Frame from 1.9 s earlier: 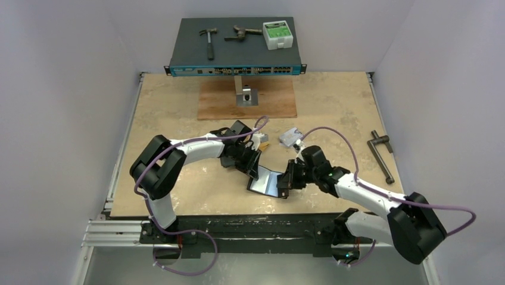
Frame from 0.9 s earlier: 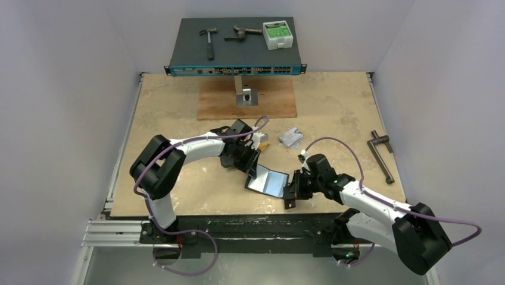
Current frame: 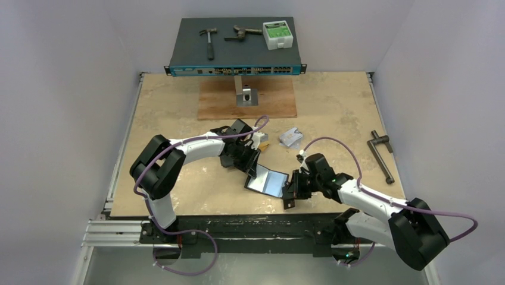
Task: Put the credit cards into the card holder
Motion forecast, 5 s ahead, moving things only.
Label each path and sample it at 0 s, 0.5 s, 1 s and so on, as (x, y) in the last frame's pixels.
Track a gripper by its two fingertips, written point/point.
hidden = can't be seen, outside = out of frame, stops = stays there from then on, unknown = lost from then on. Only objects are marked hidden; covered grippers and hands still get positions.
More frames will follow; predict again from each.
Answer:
black credit card: (288, 198) (287, 198) (286, 198) (286, 198) (287, 199) (287, 200) (286, 199) (281, 193) (275, 189) stops
robot's right gripper: (283, 197)/(284, 197) (281, 196)/(282, 196) (281, 196)/(281, 196) (280, 197)/(280, 197) (281, 198)/(282, 198) (282, 199)/(282, 199) (281, 199)/(282, 199) (275, 190)/(276, 190) (267, 187)/(268, 187) stops

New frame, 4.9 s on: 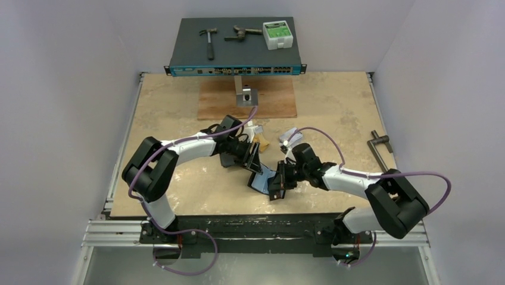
black credit card: (275, 188) (275, 188) (276, 189) (276, 190) (276, 192) (277, 194) (278, 194) (277, 193) (275, 185) (273, 177) (272, 173)
robot's right gripper: (268, 188)/(269, 188) (267, 187)/(268, 188) (268, 188)/(269, 189) (268, 189)/(269, 190) (270, 192)/(271, 192) (271, 193)/(271, 193) (271, 194)/(272, 194) (271, 194)/(272, 194) (272, 194)/(273, 194) (265, 172)/(266, 172) (265, 171)/(266, 171)

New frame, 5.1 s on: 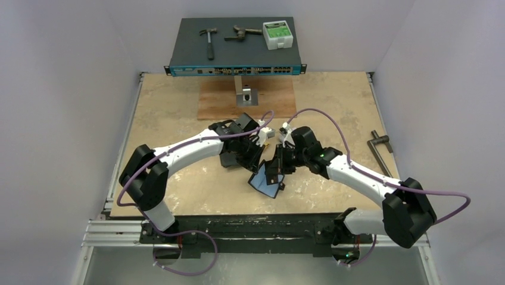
black card holder with blue sleeves: (267, 179) (265, 179) (264, 180) (264, 181) (264, 182) (265, 174) (260, 168) (245, 165) (243, 166) stops
black credit card: (271, 172) (273, 182) (272, 186) (271, 187) (270, 188) (275, 171) (280, 159) (283, 158) (274, 169) (274, 174) (278, 177)
robot's left gripper: (257, 172)/(257, 172) (255, 171)/(256, 172) (250, 174)/(250, 174) (251, 175)/(253, 176) (254, 175)/(256, 176) (254, 174)/(254, 174) (255, 163)/(256, 163) (235, 162)/(235, 162) (231, 161)/(232, 162) stops
robot's right gripper: (266, 172)/(266, 172) (268, 181)/(268, 181) (269, 191)/(270, 191) (265, 188)/(265, 188) (263, 188)/(264, 188) (267, 182)/(268, 182) (281, 138)/(282, 137) (280, 154)/(281, 154) (270, 162)/(271, 162) (272, 167)/(274, 167) (275, 172)/(277, 171)

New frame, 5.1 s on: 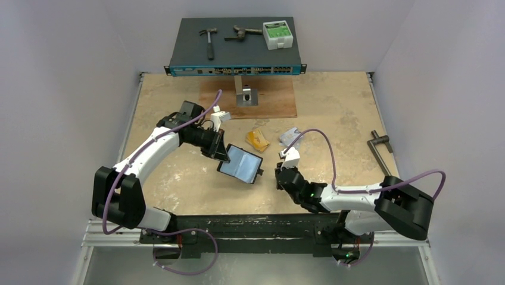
black credit card: (279, 177) (278, 178) (276, 179) (276, 179) (275, 179) (266, 172) (253, 172) (252, 170) (251, 167) (249, 168) (246, 170)
robot's right gripper: (276, 172)/(277, 171) (275, 176)/(277, 176) (274, 176)/(277, 175) (275, 179)/(278, 178) (277, 180)/(278, 179) (267, 170)/(268, 170) (252, 173)/(253, 172) (253, 171)/(254, 170) (253, 166)/(254, 165) (250, 166)/(250, 165) (246, 170)/(247, 169)

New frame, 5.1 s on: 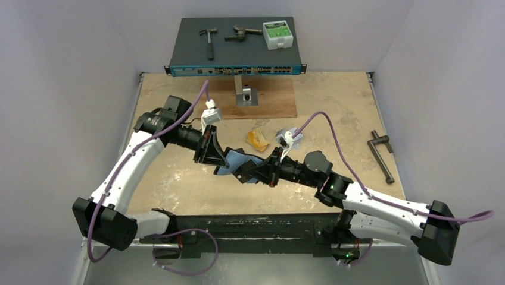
black card holder with blue sleeves: (240, 165) (239, 168) (238, 171) (239, 171) (247, 179) (253, 185) (255, 186) stops
black credit card: (245, 171) (243, 172) (241, 174) (242, 174) (247, 181) (253, 186) (256, 189) stops
robot's left gripper: (230, 164)/(230, 165) (230, 167)/(230, 167) (229, 168)/(229, 169) (231, 168)/(231, 169) (235, 169)/(235, 170) (244, 178)/(244, 178) (246, 181)/(247, 181) stops
robot's right gripper: (246, 170)/(247, 169) (244, 171)/(244, 170) (241, 173)/(241, 172) (242, 173)/(242, 172) (243, 177)/(244, 176) (252, 186)/(252, 186) (253, 187)/(254, 187) (255, 187)/(262, 183) (257, 183)/(268, 178) (264, 176)/(273, 174) (256, 197)/(266, 195)

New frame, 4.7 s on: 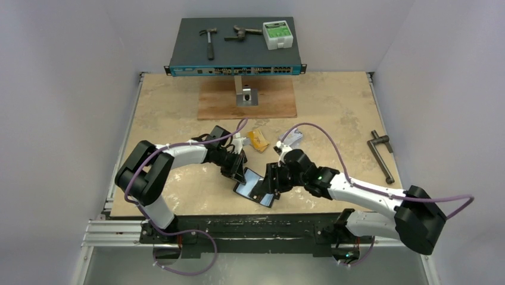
robot's right gripper: (259, 189)/(269, 187) (257, 199)/(266, 197) (255, 197)/(263, 195) (256, 194)/(264, 192) (265, 178)/(270, 178) (263, 174)/(266, 174) (266, 171)/(266, 171) (260, 175)/(261, 175) (258, 174)/(264, 174) (266, 179)/(267, 178) (266, 190)/(267, 190)

